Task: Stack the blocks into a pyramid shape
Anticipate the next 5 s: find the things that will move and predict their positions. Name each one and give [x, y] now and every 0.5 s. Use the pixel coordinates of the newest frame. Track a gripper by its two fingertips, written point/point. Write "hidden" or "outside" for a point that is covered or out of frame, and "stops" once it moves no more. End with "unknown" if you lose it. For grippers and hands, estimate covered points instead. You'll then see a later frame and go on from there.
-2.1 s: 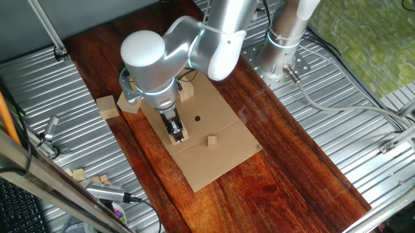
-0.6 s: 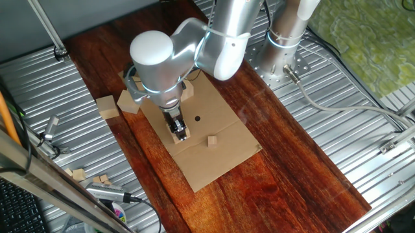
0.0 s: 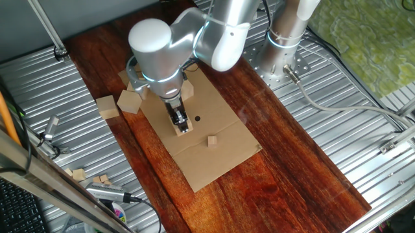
large wooden cube: [182, 125] [183, 123] [183, 122] [183, 122] [183, 123] [187, 120] [189, 116] [189, 116] [189, 116] [193, 115] [198, 112]
gripper: [184, 129]/[178, 117] [184, 128]/[178, 116] [185, 127]/[179, 115] [184, 128]/[178, 116] [184, 128]/[178, 116] [189, 124]/[184, 112] [190, 121]/[186, 109] [191, 121]/[185, 110] [190, 121]/[185, 109] [190, 121]/[186, 109] [201, 117]/[196, 105]

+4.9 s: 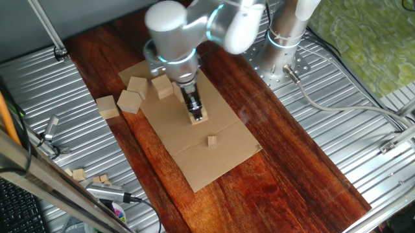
large wooden cube: [197, 113] [202, 109] [204, 107] stops
gripper: [197, 119]/[192, 107] [204, 114]/[199, 102] [206, 112]/[200, 101] [208, 110]/[201, 99] [207, 111]/[200, 101] [208, 111]/[200, 101] [208, 112]/[200, 101] [209, 113]/[199, 99] [209, 112]/[198, 98] [209, 111]/[198, 96] [209, 109]/[198, 94]

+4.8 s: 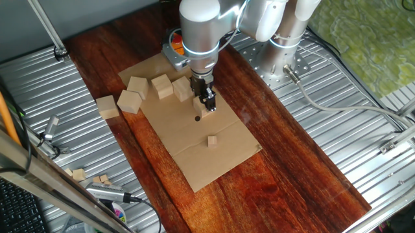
gripper: [209, 110]/[198, 96] [209, 109]/[198, 94] [206, 107]/[198, 96] [197, 98]/[194, 94] [188, 86]/[188, 86] [185, 86]/[183, 84] [187, 86]/[181, 80] [189, 91]/[175, 78] stops

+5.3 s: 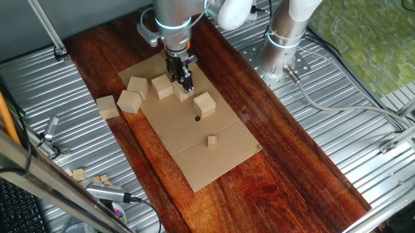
large wooden cube: [183, 89] [183, 88] [184, 87] [186, 87] [186, 87] [184, 92] [183, 96] [183, 100] [186, 105] [187, 108] [186, 109]
gripper: [186, 92]/[175, 80] [185, 92]/[176, 82] [185, 90]/[177, 81] [191, 90]/[182, 79] [189, 91]/[181, 80] [186, 94]/[178, 83] [185, 98]/[176, 86] [186, 104]/[178, 92] [190, 110]/[182, 97] [191, 112]/[182, 100] [189, 113]/[180, 101]

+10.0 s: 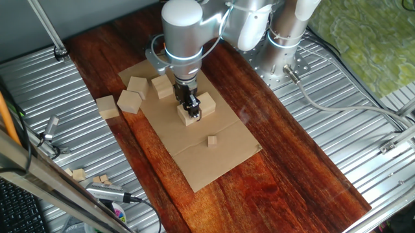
gripper: [191, 117]/[183, 106] [192, 117]/[183, 106] [193, 118]/[181, 104] [195, 117]/[181, 99] [189, 111]/[175, 92] [182, 100]/[167, 82] [173, 91]/[159, 74] [169, 92]/[155, 75] [169, 93]/[155, 76] [168, 93]/[156, 78] [166, 93]/[157, 80]

